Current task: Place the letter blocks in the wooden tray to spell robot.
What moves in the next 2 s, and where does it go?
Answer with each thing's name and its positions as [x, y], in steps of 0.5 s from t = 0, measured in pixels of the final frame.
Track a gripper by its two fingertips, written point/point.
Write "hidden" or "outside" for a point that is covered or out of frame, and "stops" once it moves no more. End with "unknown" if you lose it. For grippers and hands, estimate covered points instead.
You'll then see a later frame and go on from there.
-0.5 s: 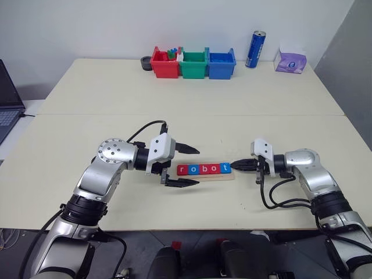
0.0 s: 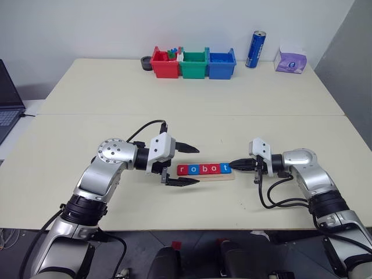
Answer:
left gripper: [199, 152]/[200, 181] [199, 152]/[200, 181] [197, 153]/[197, 182] [192, 154]/[192, 183] [187, 156]/[187, 184]
right gripper: [229, 164]/[229, 166] [231, 164]/[231, 166] [231, 164]/[231, 169] [231, 164]/[231, 175] [231, 163]/[231, 181]

